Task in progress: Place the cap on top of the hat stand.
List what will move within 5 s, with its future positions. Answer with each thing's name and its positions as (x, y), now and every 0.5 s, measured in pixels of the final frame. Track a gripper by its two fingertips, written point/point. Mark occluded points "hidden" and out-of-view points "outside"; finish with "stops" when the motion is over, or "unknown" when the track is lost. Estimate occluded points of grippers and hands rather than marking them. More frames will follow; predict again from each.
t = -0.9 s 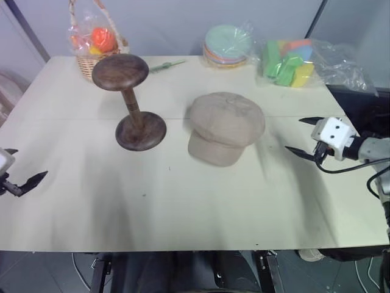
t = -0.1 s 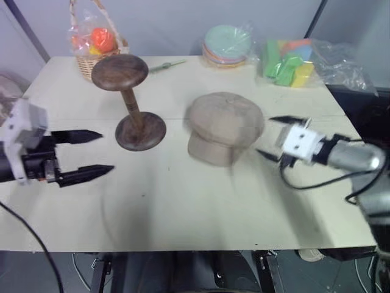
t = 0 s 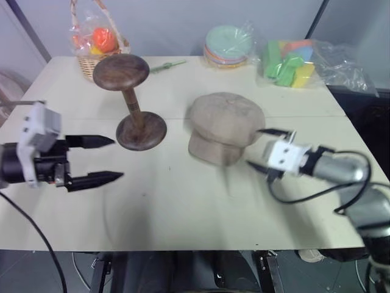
beige cap: (225, 128) (220, 127) (218, 123) (177, 95) (107, 50) (106, 89) (111, 93) (117, 94) (119, 92) (124, 89) (129, 90)
left gripper: (115, 142)/(124, 174) (140, 150)/(141, 183) (140, 148)/(141, 179) (102, 134)/(112, 159) (38, 113)/(61, 128) (0, 106)/(39, 113) (34, 104)/(63, 116) (81, 120)/(105, 139) (109, 116)/(117, 132) (126, 118)/(123, 127) (115, 116)/(112, 126)
right gripper: (256, 131)/(245, 161) (213, 140)/(204, 164) (210, 143)/(209, 156) (177, 114)/(180, 122) (122, 66)/(128, 72) (118, 104)/(122, 109) (127, 106)/(132, 129) (171, 124)/(171, 154) (217, 97)/(216, 129) (239, 81)/(237, 114) (243, 78)/(238, 112)

